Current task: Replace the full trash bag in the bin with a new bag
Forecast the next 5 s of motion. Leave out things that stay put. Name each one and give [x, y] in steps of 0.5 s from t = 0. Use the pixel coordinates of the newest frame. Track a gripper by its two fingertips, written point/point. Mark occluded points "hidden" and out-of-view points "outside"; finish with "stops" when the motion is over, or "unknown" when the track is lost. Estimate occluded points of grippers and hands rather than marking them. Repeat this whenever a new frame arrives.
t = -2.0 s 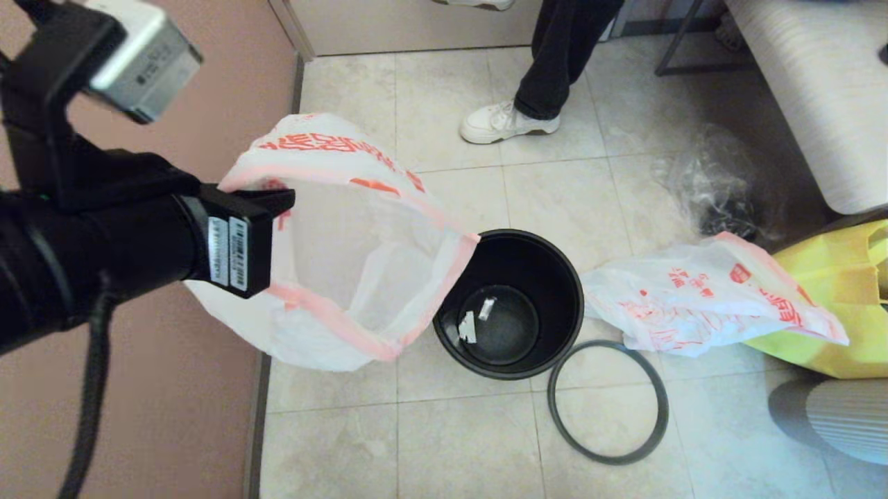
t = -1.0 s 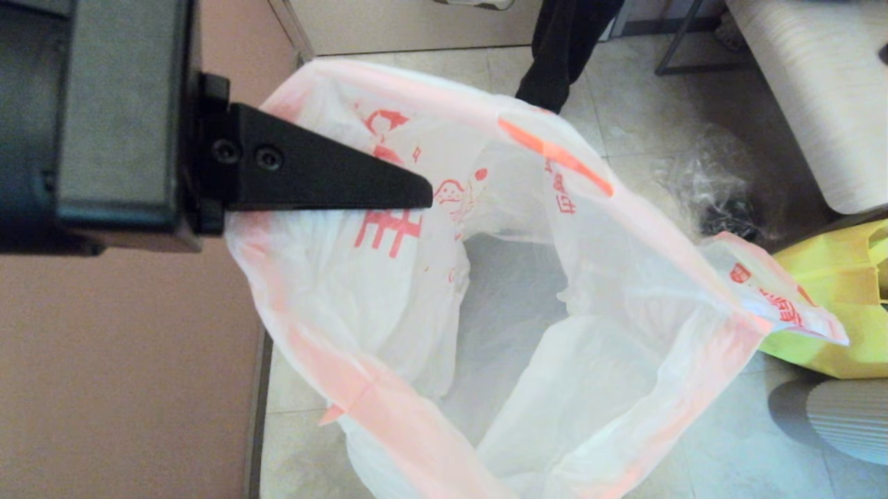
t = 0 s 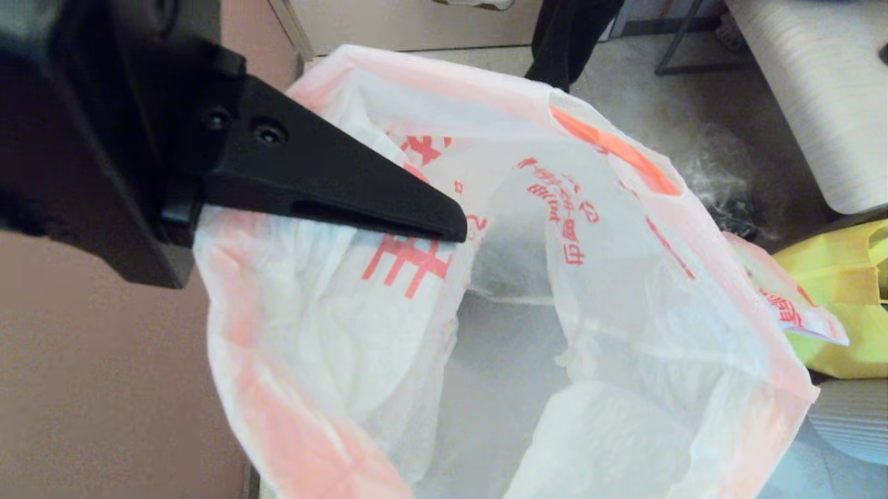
white trash bag with red print: [499, 298] [571, 307] [635, 322] [637, 338] [635, 340] [645, 353] [619, 315] [589, 286] [553, 278] [542, 289] [536, 290]
robot's left gripper: [462, 232]/[465, 230] [564, 216]/[568, 214] [650, 221]/[653, 219] [663, 255]/[666, 254] [712, 254]/[715, 253] [762, 300]/[764, 299] [648, 240]/[650, 239] [504, 201]/[505, 200] [474, 209]/[475, 208] [456, 251]/[457, 250] [452, 242]/[452, 242]

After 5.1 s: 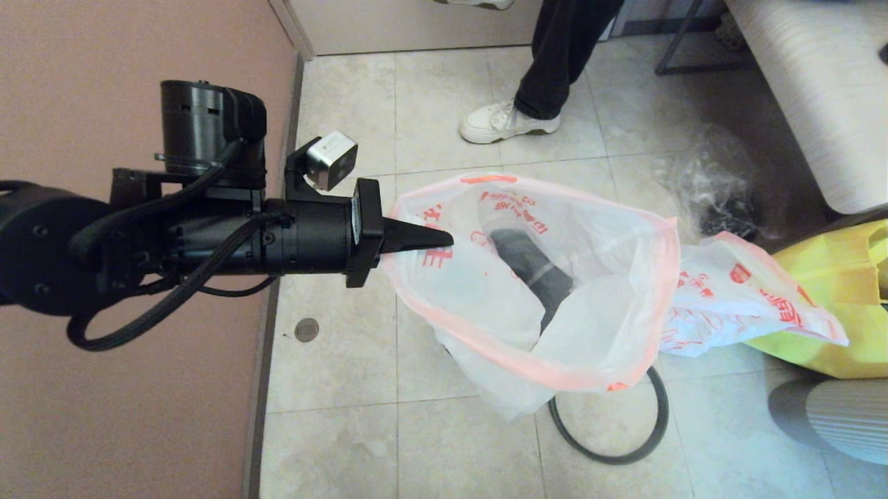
robot's left gripper: [451, 243]/[452, 242] [458, 242]/[458, 241] [455, 239]/[456, 239] [455, 243]/[456, 242] [457, 244]/[458, 243] [463, 249]/[463, 248] [460, 252]/[471, 243] [434, 297]/[479, 274] [365, 383]/[432, 365] [404, 392]/[483, 358] [448, 402]/[536, 366]
robot's right gripper: outside [785, 362]/[786, 362] [631, 297]/[657, 301] [631, 297]/[674, 308] [625, 299]/[675, 312] [591, 294]/[616, 299] [599, 302]/[601, 302] [592, 291]/[593, 291] [590, 285]/[592, 285] [591, 280]/[593, 280] [590, 277]/[591, 277]

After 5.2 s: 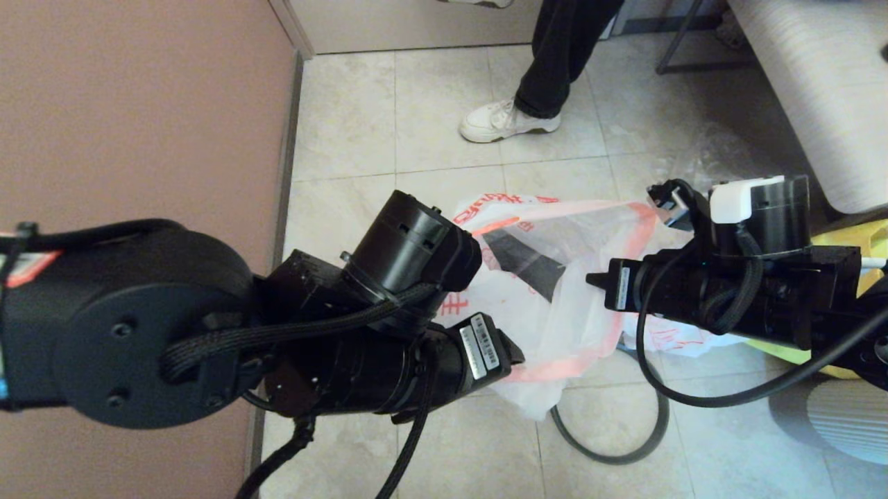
white trash bag with red print: [530, 299] [526, 298] [522, 296] [512, 304] [504, 329] [504, 348] [502, 346] [505, 329] [518, 297] [527, 262] [515, 281]
robot's left gripper: [458, 384]/[521, 357] [464, 336]/[466, 335] [438, 270]/[439, 270] [410, 346]/[411, 346] [406, 370]/[407, 370] [423, 389]/[424, 389] [420, 392]/[421, 392] [419, 371]/[420, 370] [433, 313]/[434, 313] [443, 269]/[444, 269] [432, 300]/[433, 300]
robot's right gripper: [589, 276]/[590, 276] [591, 272]/[592, 272] [609, 236]/[610, 237] [600, 312]/[601, 312] [595, 378]/[596, 378] [580, 403]/[581, 403] [576, 388]/[577, 388] [592, 360]/[593, 360] [612, 320]/[613, 320] [614, 274]/[615, 274] [603, 285]/[604, 285]

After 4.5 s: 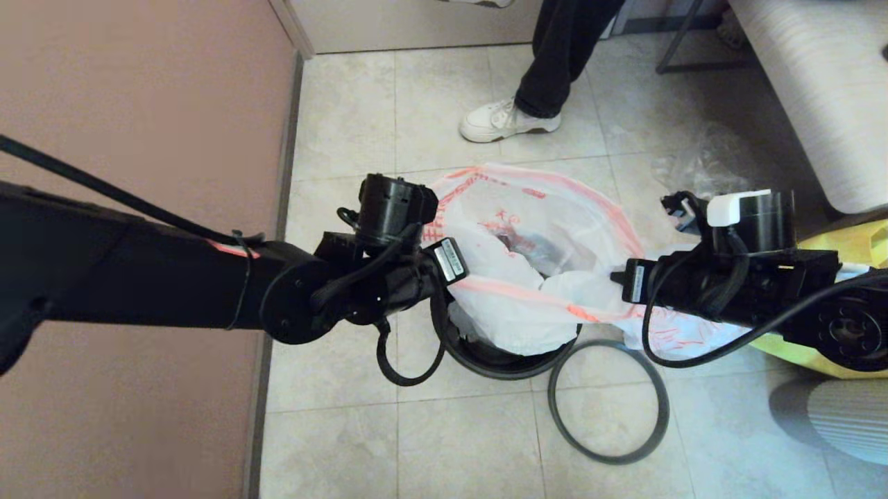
white trash bag with red print: [527, 261] [516, 280] [504, 299] [503, 317] [504, 326] [507, 322] [504, 329] [498, 337] stops
robot's left gripper: [444, 268]/[446, 267] [433, 298]/[434, 297] [422, 336]/[423, 336] [426, 361]/[427, 361] [421, 376]/[422, 376] [427, 353]/[428, 353] [405, 361]/[435, 355] [387, 378]/[436, 368] [393, 379]/[453, 365] [420, 367]/[480, 347] [426, 351]/[480, 328]
robot's right gripper: [614, 275]/[615, 275] [603, 282]/[604, 282] [606, 328]/[607, 328] [592, 357]/[593, 357] [600, 379]/[601, 379] [590, 356]/[591, 356] [579, 372]/[609, 369] [573, 406]/[618, 391] [572, 414]/[622, 396] [567, 411]/[618, 389] [564, 410]/[616, 387]

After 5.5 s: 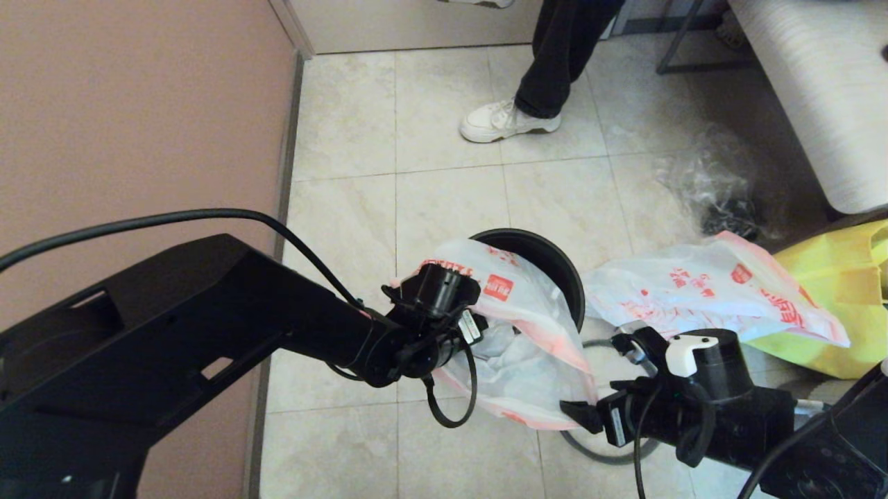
white trash bag with red print: [499, 334] [499, 331] [500, 330] [500, 334] [491, 326] [483, 318] [478, 313] stops
black round trash bin: [508, 304] [509, 304] [510, 304] [514, 309] [501, 302] [489, 295] stops
robot's left gripper: [431, 344]/[483, 321] [431, 344]/[483, 320] [438, 339]/[472, 323] [447, 334]/[453, 332] [431, 324]/[437, 321] [421, 322]/[426, 319] [428, 324]/[433, 321] [428, 324]/[433, 321] [427, 331]/[432, 327] stops
robot's right gripper: [562, 406]/[614, 384] [561, 403]/[613, 381] [560, 401]/[612, 380] [556, 398]/[608, 376] [548, 397]/[601, 371] [577, 406]/[616, 381] [561, 376]/[562, 375] [547, 378]/[548, 377] [542, 379]/[543, 378] [551, 350]/[552, 350] [563, 326]/[564, 326]

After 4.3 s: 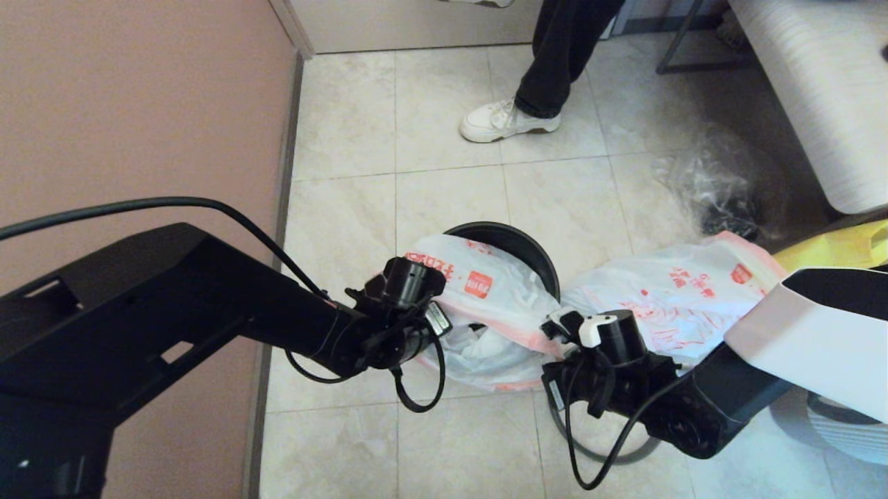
white trash bag with red print: [480, 315] [480, 311] [480, 307] [482, 308] [484, 312] [487, 317] [499, 326] stops
black round trash bin: [484, 295] [484, 296] [484, 298] [486, 300] [488, 304] [491, 307] [502, 313] [501, 311] [501, 310] [499, 318] [499, 319]
robot's left gripper: [426, 332]/[432, 328] [426, 334]/[431, 331] [428, 337]/[433, 333] [431, 342]/[436, 339] [435, 347]/[440, 344] [444, 356]/[450, 352] stops
robot's right gripper: [547, 366]/[548, 365] [557, 336]/[558, 335] [564, 315]/[565, 315] [561, 295]/[563, 295] [566, 280]/[567, 280] [565, 270]/[566, 270] [577, 281]/[578, 281] [583, 333]/[584, 333] [542, 352]/[543, 352] [531, 320]/[532, 320] [542, 285]/[543, 285]

